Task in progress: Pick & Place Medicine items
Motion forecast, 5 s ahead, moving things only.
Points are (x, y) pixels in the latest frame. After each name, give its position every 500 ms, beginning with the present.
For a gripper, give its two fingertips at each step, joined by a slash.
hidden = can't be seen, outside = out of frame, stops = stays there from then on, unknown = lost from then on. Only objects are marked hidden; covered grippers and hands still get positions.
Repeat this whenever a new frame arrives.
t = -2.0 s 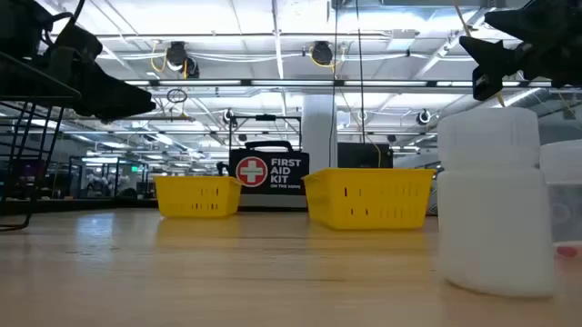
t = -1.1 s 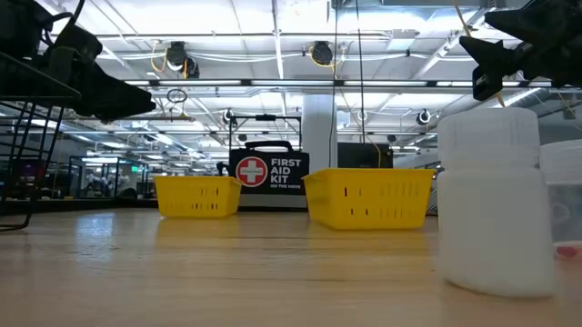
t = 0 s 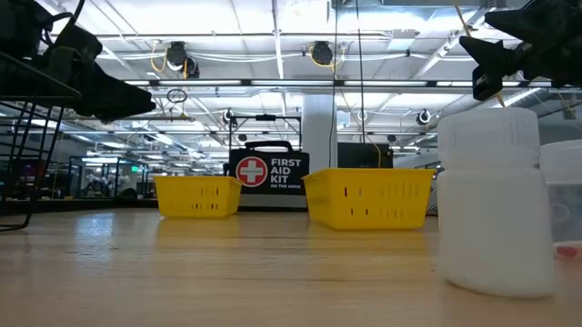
robot's right gripper: (478, 35)/(461, 53) (478, 35)/(461, 53) (478, 35)/(461, 53) (478, 35)/(461, 53) (478, 35)/(461, 53) (478, 35)/(461, 53) (478, 33)/(461, 52) (465, 31)/(454, 52) outside outside/(431, 10) (537, 150)/(492, 153)

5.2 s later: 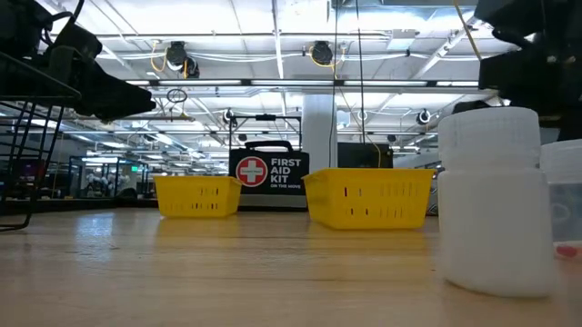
brown bandage roll: hidden hidden hidden hidden hidden (457, 141) (392, 55) (360, 38) (345, 32) (332, 26) (331, 29)
robot's left gripper: (158, 106)/(151, 97) (158, 106)/(151, 97) (158, 106)/(151, 97) (158, 106)/(151, 97) (158, 106)/(151, 97) (158, 106)/(151, 97) (156, 89)/(159, 85) (158, 71)/(153, 39) (178, 66)/(170, 30) (261, 21)/outside (340, 21)/outside
robot's right gripper: (526, 167)/(478, 161) (538, 200)/(488, 194) (538, 204)/(502, 197) (533, 203)/(511, 198) (521, 193)/(515, 192) (461, 128)/(458, 132) (379, 45)/(379, 53) (353, 49)/(354, 55) (339, 36)/(339, 42) (327, 34)/(327, 40) (325, 34)/(326, 41)

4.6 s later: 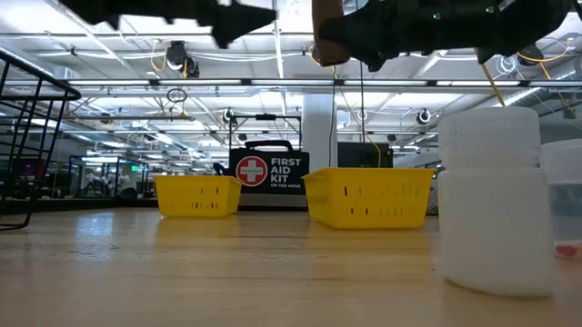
brown bandage roll: (331, 27) (331, 30) (324, 31) (277, 36) (208, 84) (213, 137) (222, 173) stops
robot's left gripper: (283, 14)/outside (345, 24)/outside (349, 18)/(354, 10) (287, 22)/(290, 17) (211, 98)/(219, 95) (211, 153)/(219, 149) (234, 177)/(243, 173) (236, 178)/(245, 174) (229, 181)/(253, 170) (243, 169)/(264, 160) (249, 99)/(262, 85)
robot's right gripper: (325, 35)/(326, 41) (325, 36)/(326, 42) (325, 39)/(326, 45) (337, 54)/(338, 59) (349, 60)/(350, 64) (349, 60)/(350, 64) (349, 61)/(350, 64) (349, 61)/(350, 65) stops

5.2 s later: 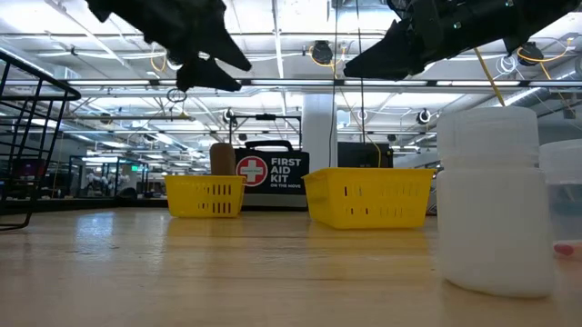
brown bandage roll: (223, 177) (223, 177) (209, 201) stops
robot's left gripper: (242, 90)/(250, 71) (232, 155)/(241, 148) (230, 155)/(241, 154) (231, 153)/(242, 150) (222, 66)/(231, 52) (208, 64)/(213, 44) stops
robot's right gripper: (351, 65)/(351, 69) (351, 65)/(351, 69) (351, 67)/(352, 70) (352, 68)/(352, 72) (369, 30)/(368, 37) outside outside outside outside outside outside

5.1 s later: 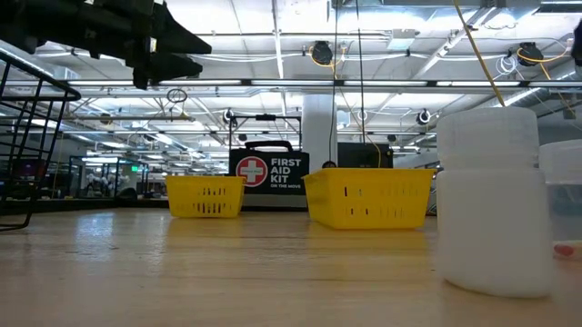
black bandage roll: hidden hidden hidden hidden hidden hidden (429, 130) (349, 45) (336, 32) (338, 33) (316, 37)
robot's left gripper: (206, 67)/(213, 48) (206, 68)/(213, 48) (205, 75)/(212, 56) (203, 82)/(211, 64) (203, 83)/(211, 64) (203, 82)/(211, 64) (206, 70)/(213, 50) (236, 41)/(240, 18) (321, 21)/outside (347, 17)/outside (335, 11)/(339, 4)
robot's right gripper: (574, 125)/(578, 128) (479, 20)/(477, 26) (559, 88)/(511, 102) outside outside outside (427, 125)/(432, 126) (344, 56)/(345, 62) (335, 49)/(337, 56) (337, 52)/(337, 59) (337, 53)/(337, 61)

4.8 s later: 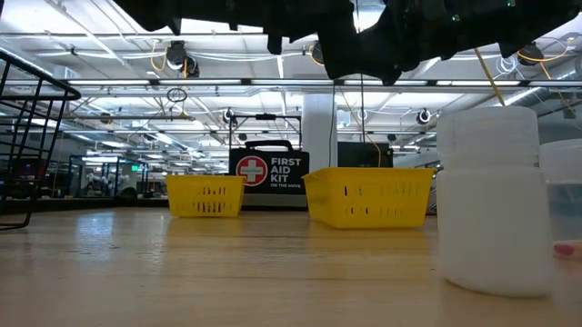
black bandage roll: (338, 38) (283, 35) (302, 11) hidden hidden hidden (342, 34) (349, 78) (346, 85) (344, 92) (343, 87)
robot's left gripper: (349, 15)/(353, 8) (293, 20)/(298, 14) (300, 6)/outside outside outside outside outside (276, 18)/outside (330, 43)/(334, 25) (344, 94)/(352, 80) (343, 92)/(347, 84)
robot's right gripper: (337, 53)/(337, 61) (342, 69)/(342, 76) (331, 34)/(333, 44) outside outside outside (345, 32)/(344, 35) (376, 77)/(375, 79) (370, 84)/(369, 87) stops

